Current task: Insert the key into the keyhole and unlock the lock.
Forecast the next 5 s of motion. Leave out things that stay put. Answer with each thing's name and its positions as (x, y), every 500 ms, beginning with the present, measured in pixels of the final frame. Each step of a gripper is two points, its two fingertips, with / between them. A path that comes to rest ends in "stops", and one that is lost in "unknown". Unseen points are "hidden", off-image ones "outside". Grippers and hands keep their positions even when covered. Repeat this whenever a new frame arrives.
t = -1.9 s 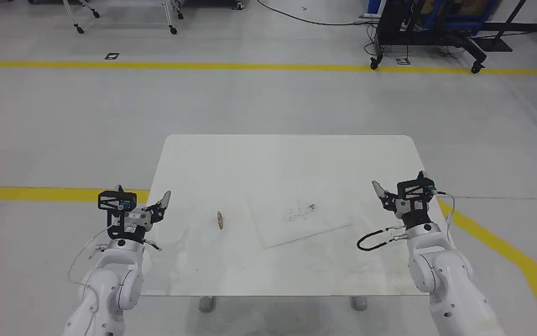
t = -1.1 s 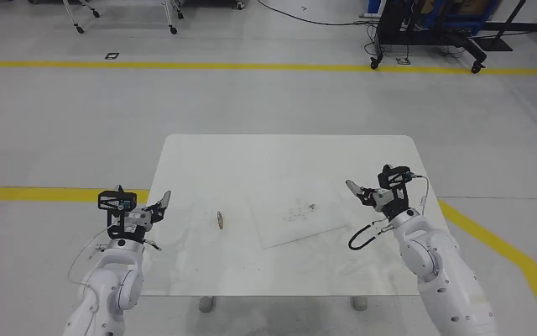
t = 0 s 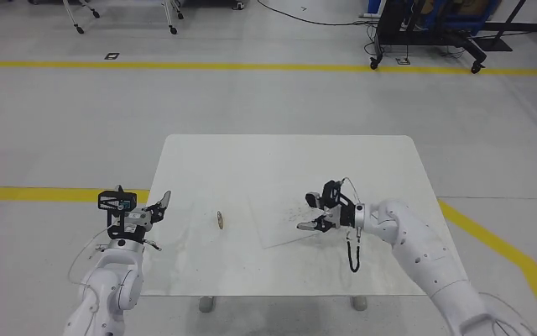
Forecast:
small silver key: (310, 207) (310, 207) (310, 207) (317, 200) (320, 200) (317, 193) (316, 189) (298, 176) (300, 175) (300, 175) (295, 175)
white sheet of paper: (298, 211) (298, 211) (298, 211) (305, 205) stops
robot's left gripper: (123, 186)/(177, 193) (123, 186)/(177, 193) (123, 186)/(177, 193) (123, 186)/(177, 193) (123, 186)/(177, 193) (123, 186)/(177, 193) (123, 186)/(177, 193) (123, 186)/(177, 193) (145, 182)/(193, 189) (246, 175)/(264, 179) (260, 182)/(270, 178)
robot's right gripper: (299, 230)/(308, 197) (314, 220)/(316, 199) (310, 213)/(313, 193) (315, 201)/(315, 201) (320, 198)/(320, 198) (319, 192)/(319, 191) (316, 186)/(316, 186) (301, 173)/(301, 172) stops

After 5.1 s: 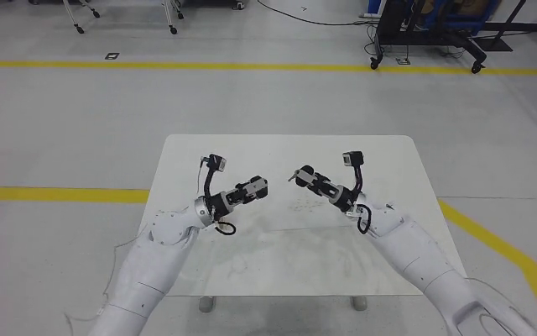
small silver key: (294, 176) (290, 174) (284, 179) (282, 181) (281, 182) (280, 178) (281, 185) (285, 203) (290, 216) stops
robot's left gripper: (267, 184)/(264, 182) (273, 183)/(264, 183) (279, 184)/(276, 184) (281, 184)/(282, 185) (283, 185)/(283, 185) (278, 181)/(278, 181) (282, 188)/(282, 188) (287, 217)/(287, 217) stops
robot's right gripper: (297, 172)/(297, 172) (294, 169)/(294, 169) (286, 174)/(286, 174) (285, 178)/(285, 178) (284, 178)/(284, 178) (295, 176)/(289, 177) (299, 179)/(295, 176) (300, 214)/(306, 189) (293, 220)/(296, 200) (292, 217)/(293, 207) (290, 214)/(290, 213)

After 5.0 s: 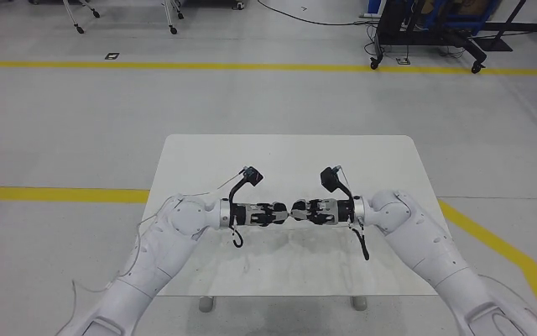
small silver key: (290, 214) (294, 203) (308, 186) stops
robot's left gripper: (290, 215)/(290, 215) (276, 190)/(283, 201) (272, 187)/(277, 200) (205, 192)/(242, 221) (204, 209)/(236, 224) (212, 214)/(235, 223) (216, 215)/(235, 222) (215, 216)/(230, 220) (224, 218)/(225, 218) (226, 216)/(227, 216) (219, 213)/(236, 220)
robot's right gripper: (290, 214)/(290, 213) (296, 201)/(296, 201) (310, 185)/(310, 184) stops

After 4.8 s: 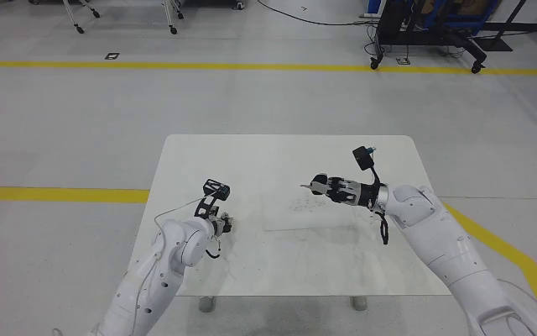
small silver key: (308, 186) (308, 186) (308, 186) (308, 186) (305, 182) (295, 181) (264, 201) (249, 202) (247, 192) (263, 173) (270, 169)
brass padlock: (221, 219) (230, 214) (239, 209) (248, 203) (251, 195) (248, 184) (249, 177) (251, 179) (250, 179) (252, 181) (259, 192)
robot's left gripper: (218, 213)/(236, 221) (225, 214)/(229, 215) (235, 208)/(236, 208) (249, 199)/(249, 199) (253, 191)/(253, 191) (248, 179)/(247, 178) (252, 173)/(252, 173) (249, 175)/(249, 175) (249, 178)/(248, 177) (254, 185)/(254, 185) (269, 201)/(269, 201)
robot's right gripper: (310, 185)/(310, 184) (310, 185)/(310, 184) (310, 185)/(310, 184) (310, 185)/(310, 184) (304, 180)/(304, 180) (299, 178)/(299, 178) (266, 200)/(266, 200) (248, 207)/(248, 206) (249, 191)/(249, 190) (260, 178)/(260, 177) (285, 162)/(285, 162)

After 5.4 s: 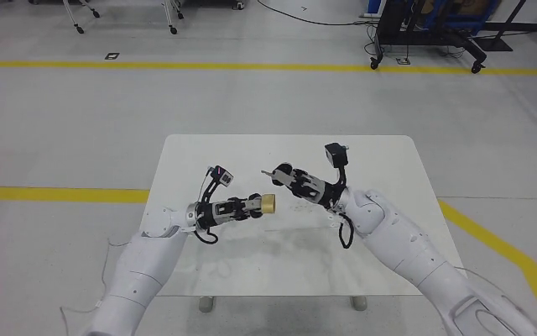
small silver key: (268, 174) (264, 182) (264, 187) (273, 185) (276, 183) (283, 186) (289, 189) (286, 194) (278, 199) (276, 199) hidden
brass padlock: (264, 203) (263, 203) (261, 205) (256, 200) (263, 188) (263, 188) (263, 188) (267, 191) (271, 195) stops
robot's left gripper: (265, 203)/(265, 203) (265, 199)/(265, 199) (264, 200)/(263, 199) (264, 194)/(264, 194) (266, 173)/(266, 172) (264, 178)/(264, 178) (270, 184)/(270, 184) (276, 189)/(276, 189) (279, 191)/(279, 191) stops
robot's right gripper: (273, 172)/(273, 172) (274, 176)/(274, 176) (265, 189)/(265, 189) (277, 184)/(277, 184) (284, 178)/(284, 178) (283, 180)/(283, 180) (289, 191)/(289, 190) (284, 196)/(284, 196) (281, 202)/(281, 202) stops

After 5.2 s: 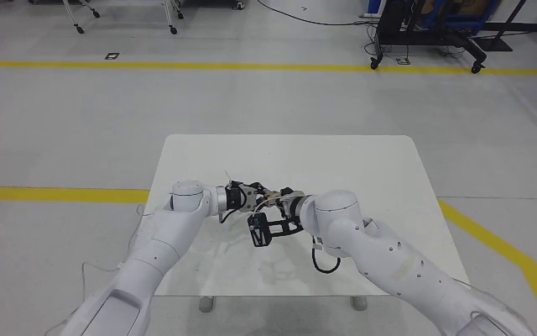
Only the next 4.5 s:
brass padlock: (271, 196) (270, 195) (270, 196) (272, 195) (273, 194) (275, 193) (279, 192) (282, 192) (279, 182) (276, 179)
robot's left gripper: (280, 194)/(280, 194) (279, 193)/(279, 193) (279, 194)/(279, 194) (282, 196)/(282, 196) (281, 194)/(281, 194) (281, 188)/(280, 187) (282, 178)/(282, 178) (293, 189)/(293, 189) (284, 174)/(284, 174) (281, 170)/(281, 170)
robot's right gripper: (277, 202)/(277, 201) (278, 202)/(278, 201) (276, 203)/(276, 203) (278, 202)/(278, 202) (286, 214)/(280, 174) (280, 221)/(283, 167) (279, 226)/(280, 203) (279, 209)/(279, 208) (281, 201)/(281, 200) (282, 203)/(287, 182)

